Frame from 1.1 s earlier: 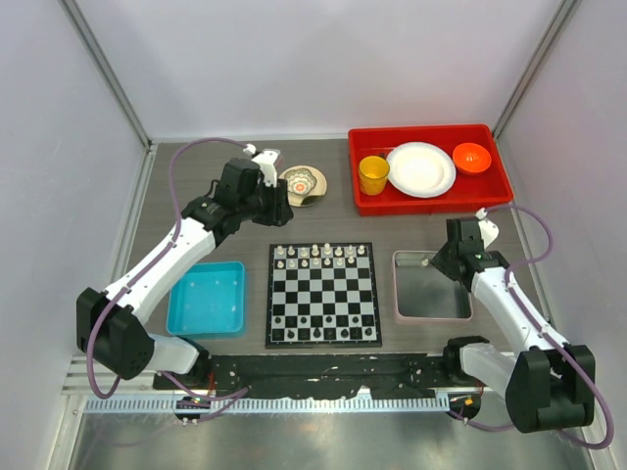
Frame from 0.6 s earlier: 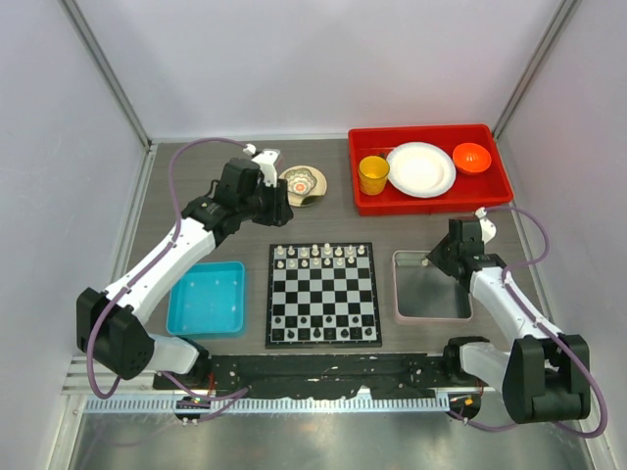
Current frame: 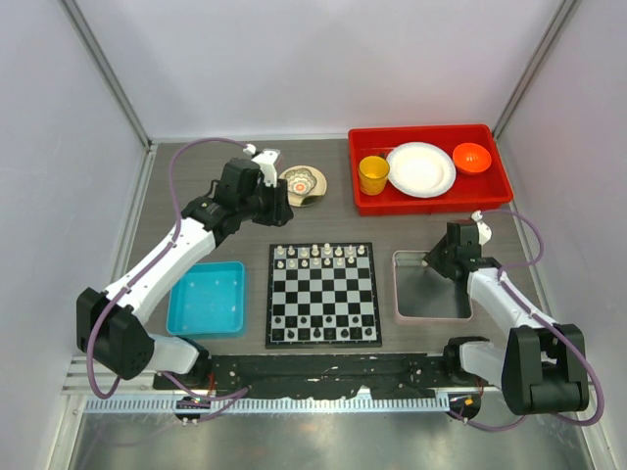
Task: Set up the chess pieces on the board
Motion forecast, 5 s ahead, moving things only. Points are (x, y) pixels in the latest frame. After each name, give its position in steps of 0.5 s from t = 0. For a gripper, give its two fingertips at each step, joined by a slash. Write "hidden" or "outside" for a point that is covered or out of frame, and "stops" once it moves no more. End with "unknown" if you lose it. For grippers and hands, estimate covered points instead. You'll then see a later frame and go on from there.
robot's right gripper: (427, 257)/(433, 262) (426, 259)/(432, 263) (427, 262)/(430, 264) (429, 262)/(431, 264) (430, 247)/(432, 248) (384, 238)/(386, 239) (360, 252)/(362, 252) (362, 259)/(364, 259) stops

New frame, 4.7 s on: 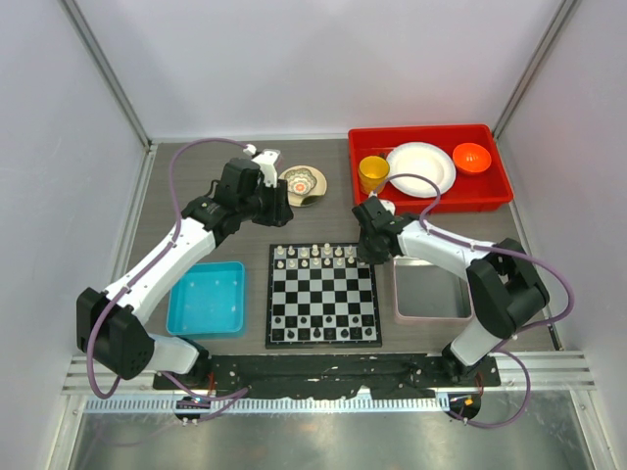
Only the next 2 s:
robot's left gripper: (279, 212)/(292, 214) (279, 212)/(292, 214) (275, 210)/(291, 214) (222, 220)/(258, 221) (186, 249)/(224, 244)
robot's right gripper: (360, 260)/(366, 261) (360, 257)/(366, 257) (381, 229)/(398, 232) (428, 226)/(453, 238) (440, 241)/(470, 258)

